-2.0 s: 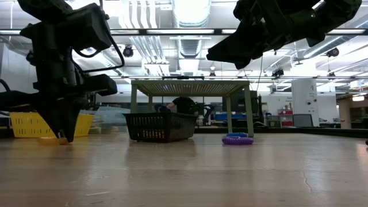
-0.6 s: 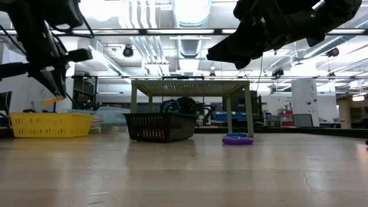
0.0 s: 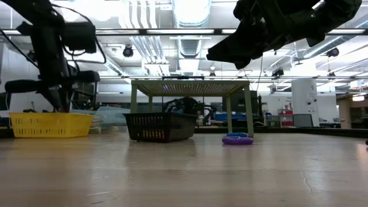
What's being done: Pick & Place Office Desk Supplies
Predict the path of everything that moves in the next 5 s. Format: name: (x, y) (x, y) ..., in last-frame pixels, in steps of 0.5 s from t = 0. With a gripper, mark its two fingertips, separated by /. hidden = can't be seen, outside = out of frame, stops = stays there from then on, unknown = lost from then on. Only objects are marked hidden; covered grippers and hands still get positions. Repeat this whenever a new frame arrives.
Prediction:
robot's left gripper: (64, 116)/(67, 116) (63, 122)/(68, 121) (64, 120)/(76, 118) (94, 96)/(104, 91) (138, 30)/(136, 21) (138, 27)/(135, 18) (138, 26)/(135, 17) (138, 26)/(135, 18) (138, 26)/(135, 18) (137, 29)/(134, 21) (137, 29)/(133, 21)
robot's right gripper: (207, 54)/(206, 58) (207, 54)/(206, 58) (207, 54)/(206, 58) (207, 54)/(206, 58) (207, 54)/(206, 58) (207, 54)/(206, 58) (207, 54)/(206, 58) (208, 52)/(207, 59) (260, 116)/(255, 118) (244, 133)/(238, 131) (243, 151)/(237, 148)

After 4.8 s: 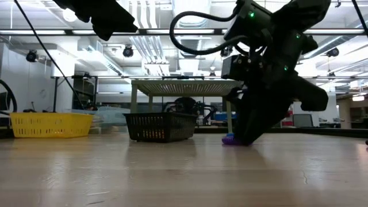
purple coil wristband: (237, 141) (236, 141) (232, 137) (207, 70) (154, 22) (118, 57) (96, 86) (96, 104) (99, 115) (88, 132) (75, 141)
robot's right gripper: (243, 146)/(236, 143) (236, 147)/(234, 145) (230, 140)/(230, 140) (209, 67)/(208, 67) outside (122, 36)/(123, 36) (72, 77)/(74, 77) (89, 100)/(90, 100) (90, 111)/(91, 111) (89, 111)/(92, 111) (86, 110)/(94, 111)

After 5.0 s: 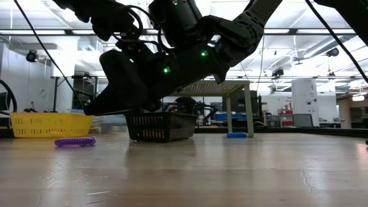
robot's left gripper: (137, 30)/(133, 22) (136, 30)/(133, 22) (136, 31)/(132, 24) (106, 64)/(102, 56) (86, 75)/(84, 65) (87, 76)/(85, 66) (70, 118)/(69, 111) (67, 128)/(66, 123) (71, 132)/(69, 128) (70, 149)/(66, 148) (71, 147)/(70, 147)
robot's right gripper: (86, 110)/(94, 111) (111, 83)/(115, 85) (170, 69)/(171, 70) (231, 61)/(230, 62) (241, 53)/(239, 55) stops

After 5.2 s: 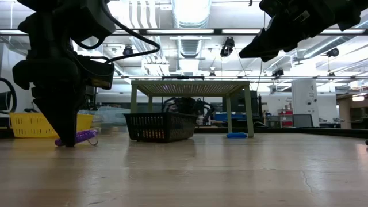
purple coil wristband: (76, 138) (101, 94) (95, 76) (90, 75) hidden hidden hidden hidden hidden hidden hidden
robot's left gripper: (71, 147)/(71, 147) (101, 100)/(101, 99) (109, 64)/(110, 62) (100, 74)/(101, 74) (70, 112)/(72, 112) (67, 116)/(70, 115) (63, 117)/(80, 113) (77, 105)/(90, 100) (131, 41)/(132, 32) (128, 45)/(125, 36) (129, 45)/(127, 38)

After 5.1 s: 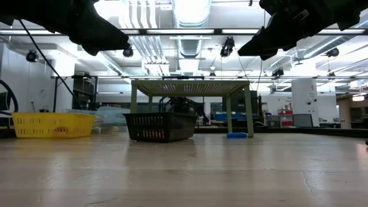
blue coil wristband: (237, 135) (237, 135) (237, 135) (237, 135) (237, 135) (236, 135) (233, 136) (233, 136) (231, 137) (229, 138) (228, 140)
green slatted shelf rack: (191, 106) (191, 106) (191, 106) (191, 106) (191, 106) (190, 106) (186, 106) (186, 106) (184, 106) (181, 106) (179, 106)
robot's right gripper: (240, 52)/(238, 54) (242, 71)/(241, 72) (236, 114)/(236, 110) (231, 120)/(232, 117) (231, 119)/(232, 117) (228, 124)/(228, 124) (225, 124)/(225, 124) (225, 124)/(225, 124) (227, 132)/(227, 132) (222, 139)/(222, 139) (223, 144)/(223, 144)

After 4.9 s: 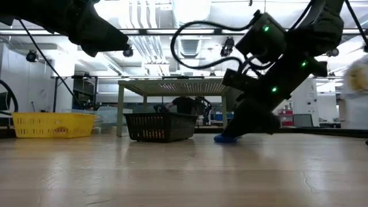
blue coil wristband: (227, 139) (232, 143) (236, 145) stops
robot's left gripper: (129, 46)/(127, 39) (129, 47)/(127, 40) (129, 47)/(127, 40) (129, 46)/(128, 39) (129, 46)/(127, 39) (133, 38)/(129, 27) (180, 45)/(178, 40) (207, 59)/(206, 60) (218, 55)/(221, 49) (230, 59)/(238, 48) (220, 71)/(230, 61)
robot's right gripper: (222, 143)/(222, 143) (227, 135)/(227, 135) (240, 123)/(240, 123) (243, 113)/(243, 114) (233, 108)/(233, 108) (242, 114)/(242, 114) (253, 112)/(253, 112) (274, 107)/(274, 107) (285, 109)/(285, 109) stops

